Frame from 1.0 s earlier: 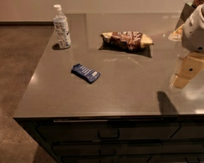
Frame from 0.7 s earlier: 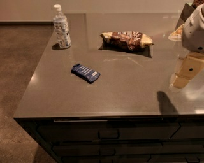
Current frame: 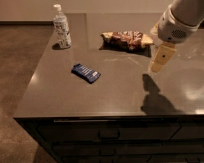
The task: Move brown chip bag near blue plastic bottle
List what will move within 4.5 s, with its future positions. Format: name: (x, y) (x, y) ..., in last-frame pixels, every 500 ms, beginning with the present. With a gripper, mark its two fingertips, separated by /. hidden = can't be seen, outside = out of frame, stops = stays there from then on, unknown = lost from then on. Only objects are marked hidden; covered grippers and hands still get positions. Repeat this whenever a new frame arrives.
brown chip bag: (127, 41) (127, 41) (127, 41) (127, 41) (127, 41) (126, 41) (116, 40) (104, 39) (94, 40) (93, 42)
clear plastic bottle: (62, 28) (62, 28) (62, 28) (62, 28) (62, 28) (62, 28) (62, 28) (61, 28) (57, 29) (57, 29)
robot gripper: (152, 72)/(152, 32) (136, 65)/(139, 31) (125, 60)/(130, 31) (118, 57)/(124, 33) (116, 56)/(122, 34) (113, 50)/(117, 40) (105, 43)/(107, 38) (93, 40)/(96, 35) (83, 41)/(85, 36) (82, 43)/(84, 38)

